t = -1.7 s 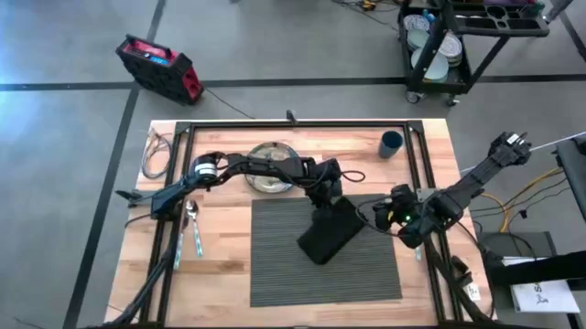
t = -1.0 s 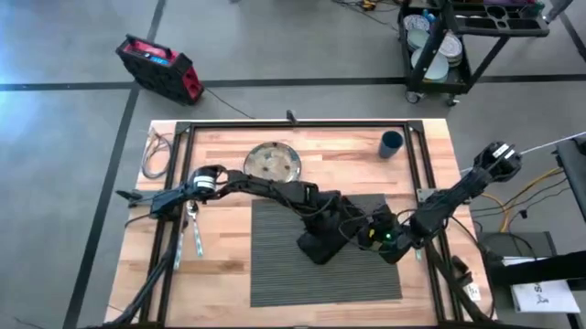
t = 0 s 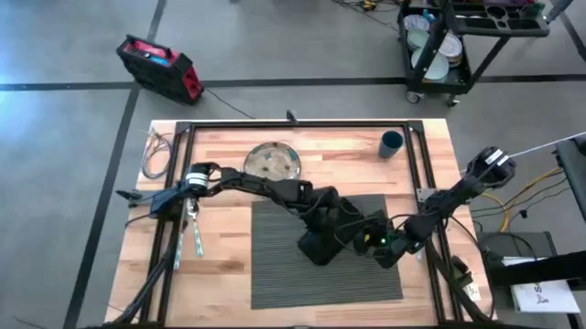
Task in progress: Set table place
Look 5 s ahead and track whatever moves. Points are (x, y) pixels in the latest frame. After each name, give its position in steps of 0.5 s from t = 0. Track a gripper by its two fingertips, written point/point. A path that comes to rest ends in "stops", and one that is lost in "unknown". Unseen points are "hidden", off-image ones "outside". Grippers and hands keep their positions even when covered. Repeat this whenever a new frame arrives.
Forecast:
black folded napkin: (331, 231) (331, 231) (331, 231) (331, 231) (331, 231) (327, 233) (323, 234) (320, 235) stops
left gripper: (321, 238)/(327, 234) (326, 223)/(331, 219) (330, 208)/(335, 203) (331, 202)/(337, 197) (329, 203)/(335, 199) (319, 209)/(324, 205) (312, 213)/(317, 209) (319, 211)/(325, 207) (325, 211)/(332, 207) stops
right gripper: (348, 239)/(350, 231) (354, 231)/(355, 225) (359, 224)/(361, 219) (360, 221)/(362, 216) (356, 221)/(358, 216) (349, 224)/(351, 219) (344, 226)/(346, 221) (340, 226)/(342, 221) (335, 227)/(337, 222) stops

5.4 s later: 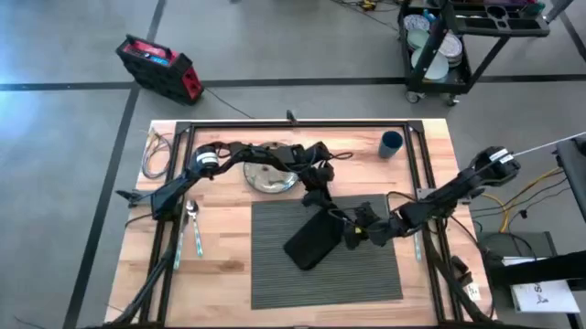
black folded napkin: (317, 238) (317, 238) (317, 238) (317, 238) (310, 232) (302, 226) (270, 203) (238, 181) (217, 163) (215, 157) (215, 157)
left gripper: (327, 211)/(336, 206) (327, 211)/(335, 206) (328, 211)/(332, 208) (327, 211)/(331, 208) (317, 206)/(321, 204) (305, 200)/(309, 198) (270, 179)/(274, 178) (235, 159)/(239, 157) (212, 141)/(216, 140) (209, 139)/(216, 137) (210, 156)/(222, 152)
right gripper: (334, 225)/(337, 218) (334, 225)/(338, 215) (334, 225)/(339, 215) (335, 225)/(340, 215) (340, 222)/(345, 212) (347, 219)/(353, 209) (347, 216)/(353, 206) (348, 212)/(354, 204) stops

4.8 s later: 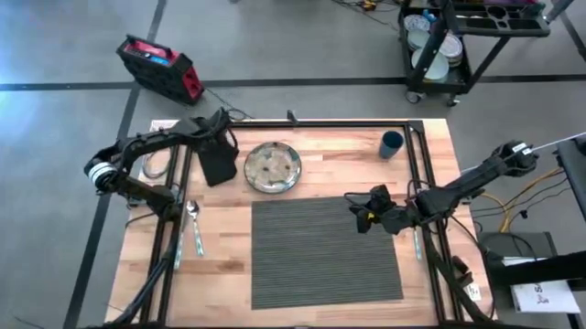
left gripper: (208, 146)/(220, 143) (213, 171)/(225, 165) (217, 169)/(227, 164) (221, 169)/(229, 164) (219, 173)/(226, 168) (216, 175)/(223, 172) (248, 214)/(255, 207) (267, 242)/(272, 230) (249, 242)/(253, 229) (221, 238)/(227, 227) (198, 237)/(209, 228)
right gripper: (348, 210)/(354, 202) (349, 212)/(355, 203) (349, 212)/(355, 203) (349, 212)/(355, 203) (349, 214)/(355, 205) (350, 218)/(357, 209) (367, 226)/(372, 217) (372, 229)/(377, 220) (342, 228)/(347, 219) (322, 216)/(323, 206) (327, 199)/(324, 189)

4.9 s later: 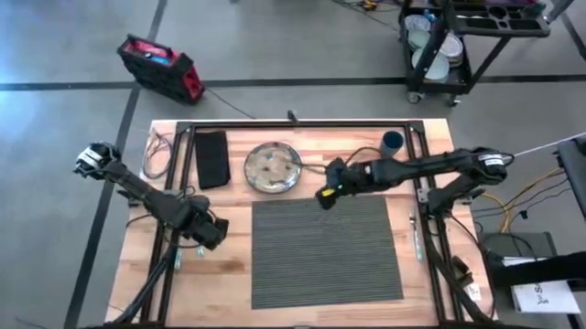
spoon with teal handle: (195, 226) (195, 226) hidden hidden hidden (285, 217) (336, 231) (346, 236) stops
left gripper: (200, 238)/(210, 228) (192, 235)/(205, 230) (195, 233)/(200, 231) (219, 230)/(223, 229) (243, 228)/(247, 227) (279, 228)/(282, 226) (324, 239)/(325, 235) (320, 245)/(319, 236) (286, 245)/(286, 232) (253, 243)/(255, 231) (228, 240)/(233, 230)
right gripper: (320, 200)/(318, 190) (352, 195)/(347, 186) (360, 196)/(354, 187) (358, 194)/(353, 185) (357, 191)/(351, 182) (355, 186)/(349, 177) stops

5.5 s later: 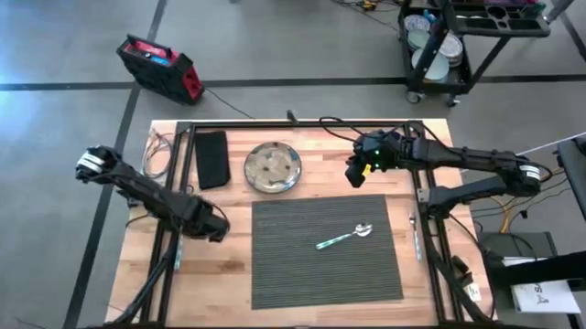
knife with teal handle: (180, 240) (181, 239) (181, 238) (181, 237) (181, 237) (181, 236) (182, 232) (183, 228) (184, 221) (185, 216) (185, 216)
left gripper: (203, 238)/(210, 228) (196, 245)/(203, 235) (189, 252)/(197, 242) (181, 259)/(190, 249) (177, 260)/(186, 252) (175, 257)/(184, 251) (175, 255)/(183, 251) (176, 250)/(184, 246) (181, 247)/(189, 243) (190, 243)/(199, 238) (191, 238)/(198, 231)

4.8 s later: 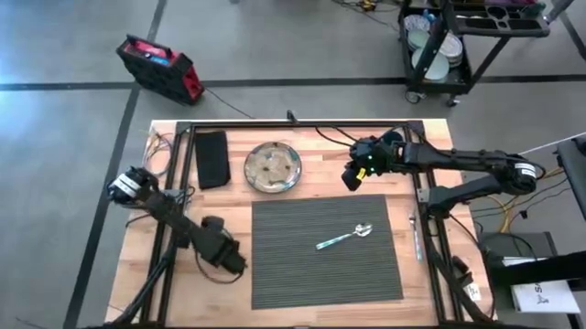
knife with teal handle: (185, 216) (185, 216) hidden hidden (189, 207) stops
left gripper: (193, 238)/(201, 231) (187, 239)/(194, 232) (182, 236)/(188, 231) (183, 230)/(188, 226) (193, 225)/(199, 219) (186, 226)/(193, 220) (185, 226)/(191, 220) (190, 225)/(196, 219) (194, 225)/(201, 218) (186, 226)/(193, 219) (184, 224)/(190, 220)

